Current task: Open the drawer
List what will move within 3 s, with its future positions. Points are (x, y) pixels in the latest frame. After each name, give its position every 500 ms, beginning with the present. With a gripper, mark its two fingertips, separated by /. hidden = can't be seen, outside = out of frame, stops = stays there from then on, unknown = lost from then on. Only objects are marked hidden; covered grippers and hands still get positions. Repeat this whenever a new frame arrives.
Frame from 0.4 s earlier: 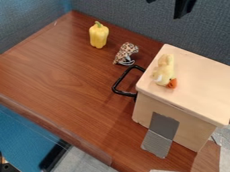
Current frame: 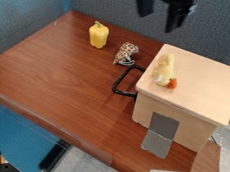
wooden drawer with red front and black handle: (162, 95) (162, 95) (162, 95) (156, 92) (144, 88) (133, 83) (126, 80)
black robot gripper: (144, 16)/(170, 32) (126, 40)/(149, 54) (107, 64)/(129, 77) (96, 73)/(114, 83) (91, 71)/(103, 78) (85, 70)/(92, 73) (81, 69)/(86, 70)

